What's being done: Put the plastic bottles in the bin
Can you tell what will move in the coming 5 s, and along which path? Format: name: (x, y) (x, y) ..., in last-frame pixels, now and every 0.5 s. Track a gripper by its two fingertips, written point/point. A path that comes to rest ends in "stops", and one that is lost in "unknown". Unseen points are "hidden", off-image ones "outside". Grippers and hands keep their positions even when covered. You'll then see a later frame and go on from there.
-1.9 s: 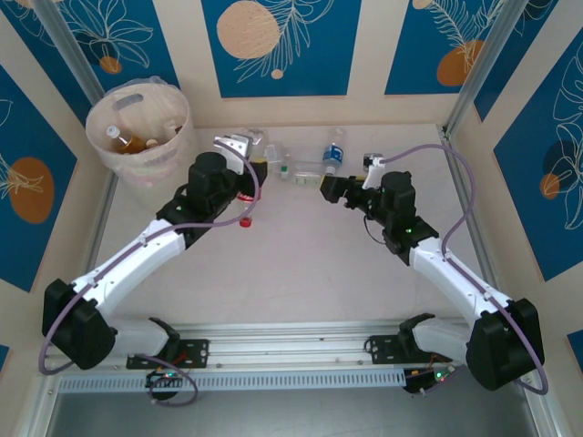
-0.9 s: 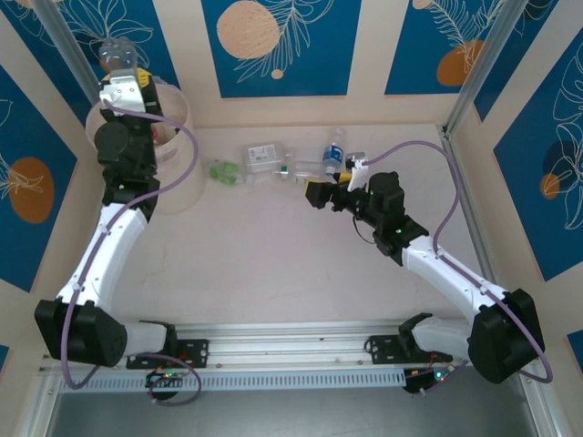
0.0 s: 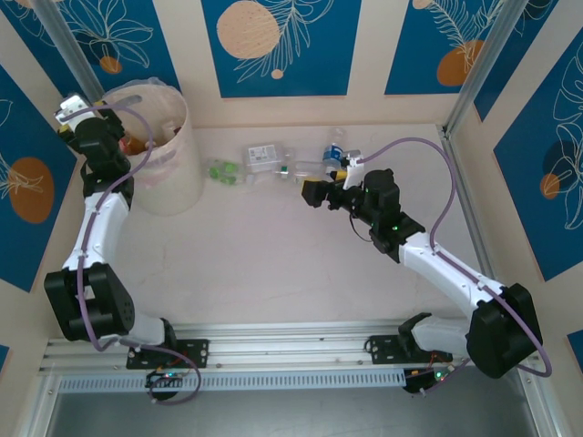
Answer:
clear bottle with red label and cap: (128, 137) hidden hidden hidden hidden hidden hidden (153, 144) stops
robot's left gripper: (70, 124)/(95, 108) (65, 119)/(100, 97) (80, 118)/(115, 97) (140, 133)/(169, 115) (160, 114)/(187, 99) (223, 135)/(255, 134) (230, 172)/(259, 160) (223, 181)/(244, 161) (224, 180)/(239, 163) (226, 191)/(241, 179) (220, 217)/(247, 204)
robot's right gripper: (304, 180)/(331, 173) (305, 181)/(332, 174) (307, 181)/(335, 176) (307, 181)/(335, 178) (309, 180)/(337, 178) (321, 173)/(348, 178) (330, 175)/(357, 182) (342, 180)/(369, 187) (349, 182)/(377, 190) stops

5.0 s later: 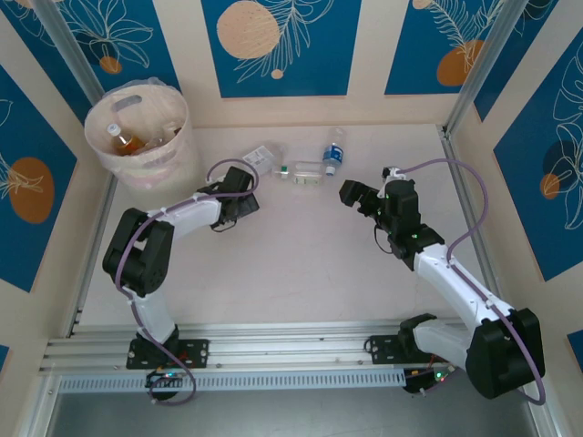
bottle with lime green label: hidden (229, 199) (231, 202) (237, 185) (214, 160) (182, 134) (151, 107) (148, 113) (148, 118) (145, 128) (144, 130)
robot's left gripper: (220, 216)/(247, 204) (215, 193)/(243, 183) (226, 199)/(240, 195) (237, 175)/(251, 173) (237, 160)/(249, 162) (185, 113)/(203, 113) (128, 87)/(147, 85) (139, 109)/(155, 108) (148, 111)/(178, 113) (124, 117)/(157, 112) (136, 123)/(165, 111)
robot's right gripper: (348, 184)/(375, 194) (346, 184)/(373, 194) (348, 183)/(375, 192) (338, 178)/(363, 183) (303, 192)/(328, 183) (277, 198)/(298, 179) (277, 199)/(298, 179) (277, 198)/(300, 178) (278, 198)/(301, 179) (279, 197)/(302, 178) (289, 186)/(316, 174)

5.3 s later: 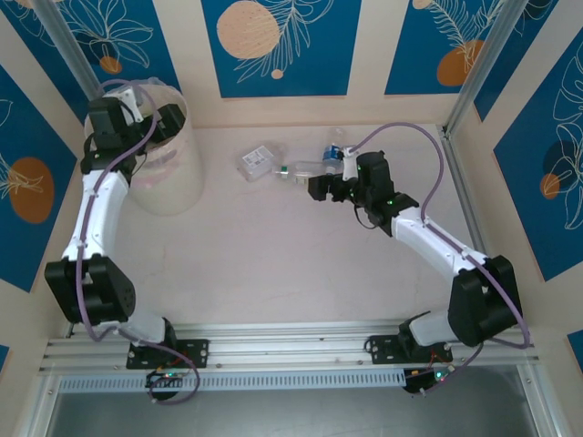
clear bottle with green neck band: (302, 172) (302, 172) (301, 174) (298, 180) (294, 179) (281, 184) (269, 186) (263, 184) (259, 183) (255, 182) (229, 158)
robot's left gripper: (153, 125)/(179, 113) (190, 142)/(215, 137) (184, 158)/(211, 152) (186, 160)/(213, 154) (198, 159)/(221, 153) (229, 167)/(249, 162) (260, 178)/(281, 171) (263, 173)/(276, 166) (264, 172)/(275, 166) (254, 171)/(266, 165) (243, 165)/(255, 160)
robot's right gripper: (312, 181)/(340, 176) (302, 180)/(321, 163) (304, 182)/(316, 162) (308, 187)/(315, 175) (301, 193)/(311, 180) (285, 210)/(299, 204) (266, 201)/(281, 198) (259, 201)/(272, 197) (256, 201)/(278, 188) (276, 184)/(303, 172) (320, 179)/(345, 181)

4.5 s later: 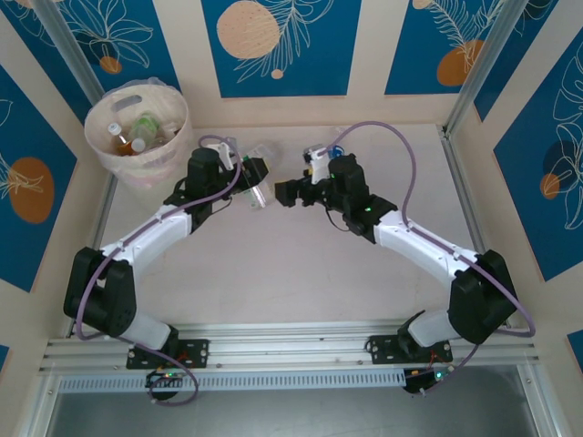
clear bottle with green neck band: (255, 182) (229, 158) (191, 137) (157, 126) hidden hidden hidden hidden hidden (123, 135) (122, 134)
robot's left gripper: (254, 171)/(266, 165) (242, 164)/(254, 159) (185, 110)/(205, 108) (110, 96)/(136, 91) (101, 96)/(125, 99) (112, 87)/(133, 96) (112, 74)/(143, 94) (120, 81)/(157, 96) (116, 115)/(152, 109) (125, 111)/(157, 98) (169, 136)/(192, 126)
robot's right gripper: (277, 183)/(304, 172) (320, 180)/(345, 181) (312, 180)/(335, 174) (302, 182)/(324, 174) (299, 184)/(322, 176) (296, 184)/(319, 176) (293, 184)/(316, 176) (291, 185)/(314, 176) (290, 187)/(313, 178) (297, 183)/(322, 176) (317, 156)/(346, 162)

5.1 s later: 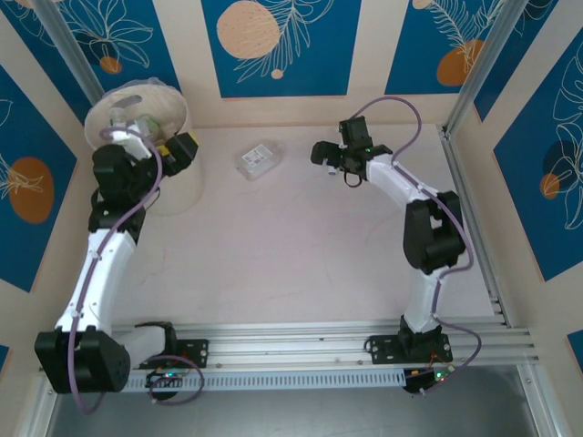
clear bottle with blue label: (334, 151) (335, 151) (336, 150) (338, 154) (334, 161) (305, 171) (273, 177) (269, 179) (269, 181) (263, 179) (232, 167)
robot's left gripper: (171, 146)/(193, 135) (166, 160)/(187, 148) (164, 160)/(187, 148) (165, 162)/(188, 150) (193, 159)/(214, 155) (243, 163)/(261, 162) (262, 160)/(278, 156) (264, 156)/(275, 154) (267, 160)/(277, 157) (260, 160)/(272, 158) (220, 142)/(238, 144)
robot's right gripper: (319, 155)/(347, 161) (322, 156)/(347, 161) (325, 158)/(344, 163) (326, 163)/(342, 167) (326, 165)/(342, 168) (300, 187)/(311, 185) (269, 191)/(277, 187) (266, 196)/(274, 193) (277, 194)/(290, 188) (322, 168)/(347, 170) (339, 167)/(364, 177)

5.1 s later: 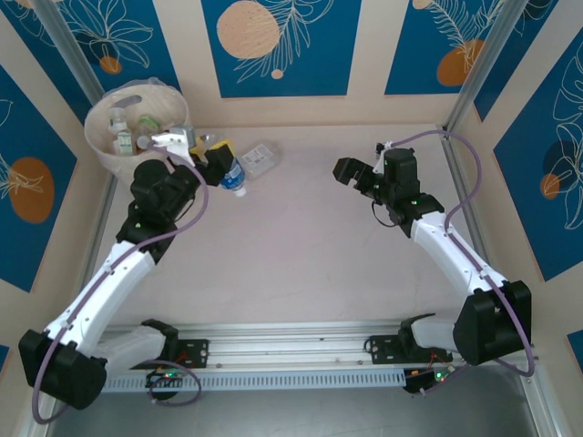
bottle with lime green label: (147, 131) (147, 131) (147, 131) (147, 131) (147, 131) (149, 131) hidden hidden (156, 117) stops
clear bottle with blue label: (224, 164) (191, 151) (159, 138) (126, 126) (126, 135) hidden hidden hidden hidden hidden hidden
robot's left gripper: (208, 139)/(228, 141) (159, 100)/(186, 102) (99, 86)/(127, 79) (91, 106)/(116, 97) (95, 139)/(127, 116) (91, 109)/(122, 86) (115, 141)/(141, 119) (143, 114)/(174, 99) (235, 117)/(266, 122) (249, 131)/(273, 146) (244, 150)/(266, 165)
robot's right gripper: (339, 166)/(365, 177) (335, 161)/(359, 169) (337, 163)/(361, 170) (337, 163)/(361, 171) (338, 164)/(362, 173) (336, 167)/(361, 176) (335, 170)/(359, 180) (335, 170)/(359, 179) (338, 169)/(363, 178) (348, 170)/(373, 179) (349, 173)/(375, 181)

